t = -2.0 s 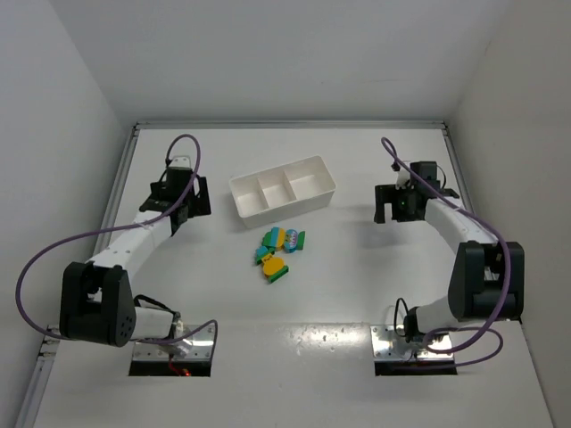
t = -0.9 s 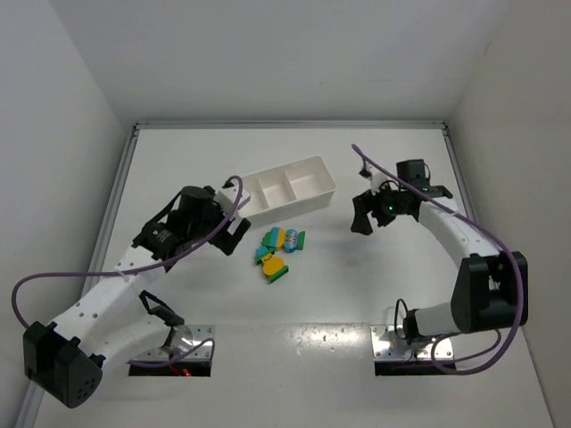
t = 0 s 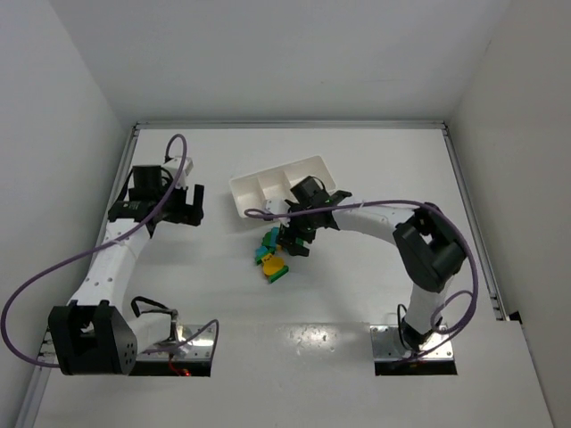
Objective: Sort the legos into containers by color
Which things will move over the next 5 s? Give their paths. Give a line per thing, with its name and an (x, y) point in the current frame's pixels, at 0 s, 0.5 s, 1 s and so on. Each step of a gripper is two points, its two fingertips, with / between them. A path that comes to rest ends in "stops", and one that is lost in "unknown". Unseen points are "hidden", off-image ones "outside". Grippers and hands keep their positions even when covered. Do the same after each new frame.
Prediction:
white three-compartment tray: (282, 191) (278, 182) stops
small green brick: (268, 240) hidden hidden (269, 226) (269, 225) hidden hidden (275, 228) (287, 239) (271, 229) (256, 221)
long blue brick: (275, 237) (277, 227) (281, 227) (279, 227) (278, 227) (276, 225) (274, 228) hidden (294, 232) (278, 226) (264, 220)
yellow curved brick: (281, 240) (279, 233) (283, 232) (281, 232) (279, 231) (280, 229) (278, 231) hidden hidden (286, 227) (271, 223)
robot's left gripper: (173, 208)/(203, 215) (170, 210)/(199, 215) (168, 211)/(198, 216) (169, 210)/(198, 213) (166, 214)/(196, 216) (166, 218)/(196, 221) (164, 215)/(194, 217) (167, 211)/(197, 216) (230, 217)/(244, 232) (259, 221)/(268, 231) (267, 225)/(271, 227)
robot's right gripper: (291, 253)/(296, 228) (267, 233)/(273, 208) (273, 240)/(281, 215) (281, 237)/(304, 221) (277, 239)/(302, 228) (271, 241)/(296, 229) (273, 245)/(298, 233) (289, 246)/(305, 236) (304, 251)/(312, 233) (289, 241)/(297, 221) (281, 233)/(290, 213)

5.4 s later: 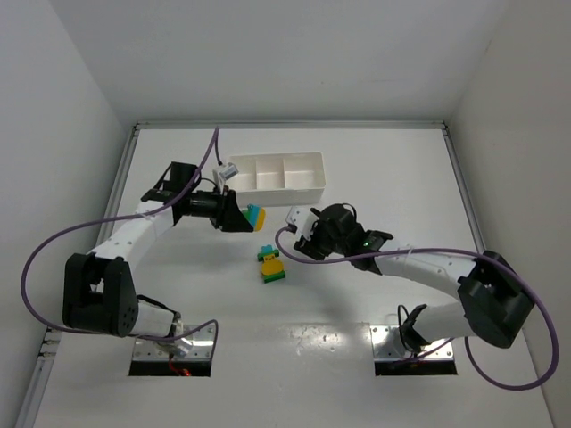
small green brick: (245, 215) (250, 219) (255, 222) (254, 217) (246, 206) (249, 179) (250, 178) hidden hidden hidden hidden
long blue brick: (252, 216) (257, 220) (262, 223) (273, 228) (287, 235) (297, 232) (300, 219) (295, 206) (290, 198) (284, 196) (278, 200)
yellow curved brick: (260, 219) (264, 224) (268, 228) (277, 235) (290, 244) (299, 240) (300, 227) (295, 214) (290, 206) (284, 204) (278, 208)
robot's left gripper: (250, 225)/(254, 229) (249, 230)/(252, 234) (257, 233)/(259, 237) (266, 234)/(267, 239) (255, 220)/(256, 224) (254, 191)/(259, 195) (244, 174)/(253, 176) (253, 178)/(268, 183) (272, 191)/(278, 198) (269, 181)/(274, 188) (276, 190)/(279, 197)
robot's right gripper: (304, 247)/(312, 228) (291, 250)/(301, 232) (274, 230)/(280, 220) (269, 220)/(269, 218) (289, 235)/(290, 231) (306, 238)/(308, 234) (308, 223)/(310, 220) (302, 205)/(304, 203) (297, 190)/(299, 190) (292, 203)/(293, 202) (285, 201)/(286, 199)

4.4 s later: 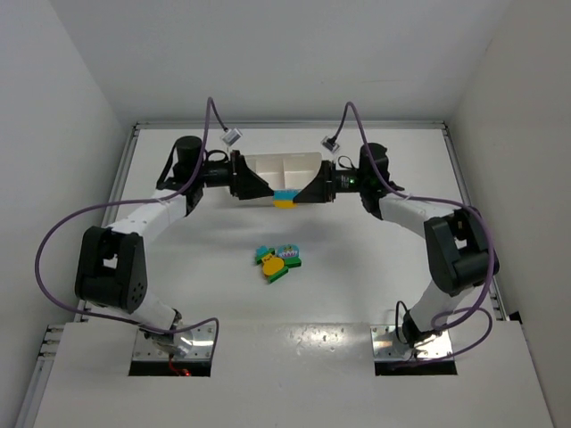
long blue brick: (285, 195) (279, 200) (277, 200) (278, 195) (278, 192) (278, 192) (274, 171) (276, 162) (275, 166) (271, 176) (273, 180)
yellow curved brick: (285, 203) (279, 208) (277, 209) (278, 204) (278, 200) (278, 200) (284, 216) (297, 188) (304, 168) (306, 179) (308, 185)
robot's left gripper: (269, 185)/(274, 192) (276, 189)/(279, 196) (278, 196)/(278, 199) (278, 195)/(278, 199) (279, 188)/(280, 192) (279, 187)/(279, 190) (278, 179)/(279, 181) (273, 152)/(281, 155) (266, 161)/(275, 163) (267, 164)/(282, 167) (264, 157)/(280, 168)
robot's right gripper: (293, 199)/(294, 199) (286, 202)/(287, 201) (284, 203)/(285, 201) (284, 205)/(285, 201) (282, 205)/(283, 201) (281, 201)/(282, 199) (284, 208)/(285, 205) (304, 210)/(307, 208) (302, 163)/(310, 162) (305, 177)/(314, 175) (306, 178)/(322, 170)

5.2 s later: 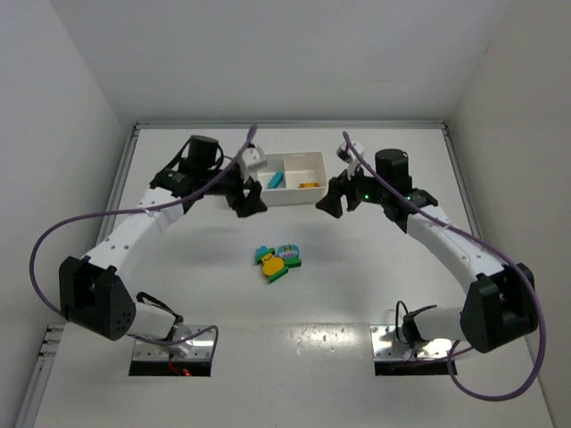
blue flower-print brick with green base: (289, 255) (289, 255) (289, 255) (289, 255) (289, 255) (289, 255) (290, 255) (291, 255) (292, 247) (293, 222) (293, 222)
small yellow face brick: (268, 259) (268, 259) hidden hidden hidden hidden hidden hidden hidden (276, 223) hidden
yellow oval brick: (273, 266) (273, 266) (274, 266) (275, 267) (275, 267) (275, 267) (275, 267) (274, 267) (276, 259) (284, 222) (293, 222)
flat green plate: (278, 275) (278, 275) (279, 275) (279, 275) (277, 276) (277, 276) (278, 276) (279, 275) (285, 265) (294, 220) (301, 218)
robot's left gripper: (259, 188)/(267, 208) (264, 247)/(257, 269) (276, 251)/(267, 265) (278, 258)/(267, 270) (278, 259)/(263, 273) (275, 262)/(259, 275) (276, 259)/(260, 273) (274, 260)/(264, 268) (273, 254)/(267, 263) (278, 218)/(280, 229) (283, 217)/(285, 228)
robot's right gripper: (317, 204)/(331, 189) (337, 230)/(351, 216) (345, 231)/(361, 219) (348, 229)/(364, 218) (349, 228)/(365, 218) (348, 227)/(364, 217) (348, 228)/(364, 218) (347, 230)/(363, 220) (344, 232)/(359, 222) (326, 215)/(333, 215) (305, 213)/(310, 215)

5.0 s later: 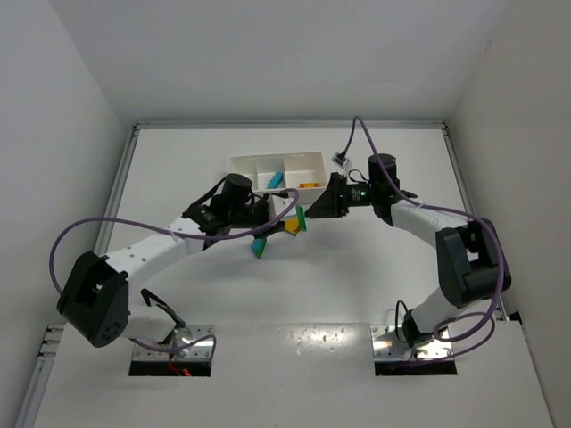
small yellow face brick: hidden hidden hidden hidden (267, 168) hidden (300, 158) (298, 167) (296, 179) stops
yellow oval brick: (293, 222) (293, 219) (298, 215) (309, 212) (325, 206) (336, 192) (336, 184) (332, 182) (326, 188) (318, 190) (309, 187)
flat green plate: (301, 218) (302, 216) (307, 213) (319, 211) (335, 205) (345, 190) (346, 182) (342, 180) (336, 186) (327, 188) (319, 184)
robot's left gripper: (283, 217)/(285, 228) (285, 215)/(287, 226) (282, 214)/(285, 225) (262, 214)/(268, 223) (261, 164)/(269, 171) (280, 136)/(287, 141) (294, 145)/(300, 150) (298, 158)/(310, 172) (308, 170)/(309, 180) (308, 175)/(307, 183) (309, 180)/(309, 182)
robot's right gripper: (305, 213)/(310, 215) (300, 214)/(303, 215) (303, 216)/(304, 216) (319, 212)/(320, 211) (334, 205)/(337, 203) (346, 190)/(350, 187) (345, 184)/(349, 182) (340, 178)/(344, 176) (334, 186)/(336, 184) (328, 187)/(329, 185) (317, 184)/(318, 182)

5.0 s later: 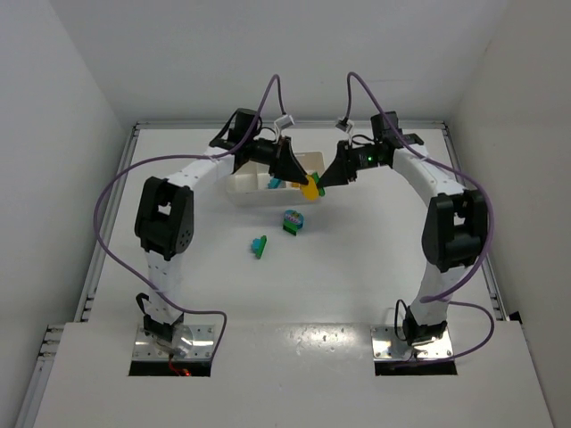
yellow oval brick: (309, 187) (297, 192) (306, 163) (304, 175) (303, 182) stops
flat green plate: (319, 184) (340, 157) (342, 165) (318, 152) (279, 159) (249, 174) (246, 179) stops
robot's left gripper: (309, 180)/(309, 182) (294, 185)/(295, 187) (303, 154)/(307, 159) (286, 139)/(304, 151) (207, 91)/(235, 92) (194, 130)/(223, 131) (208, 155)/(230, 165) (238, 222)/(240, 244) (249, 225)/(248, 248) (258, 221)/(252, 241) (252, 236)/(244, 255)
robot's right gripper: (317, 184)/(318, 182) (339, 157)/(341, 156) (341, 166)/(344, 165) (332, 160)/(335, 158) (269, 153)/(271, 151) (248, 174)/(250, 171) (249, 173)/(256, 165) (328, 158)/(342, 148) (345, 176)/(360, 167) (348, 175)/(364, 167) (349, 176)/(365, 169)

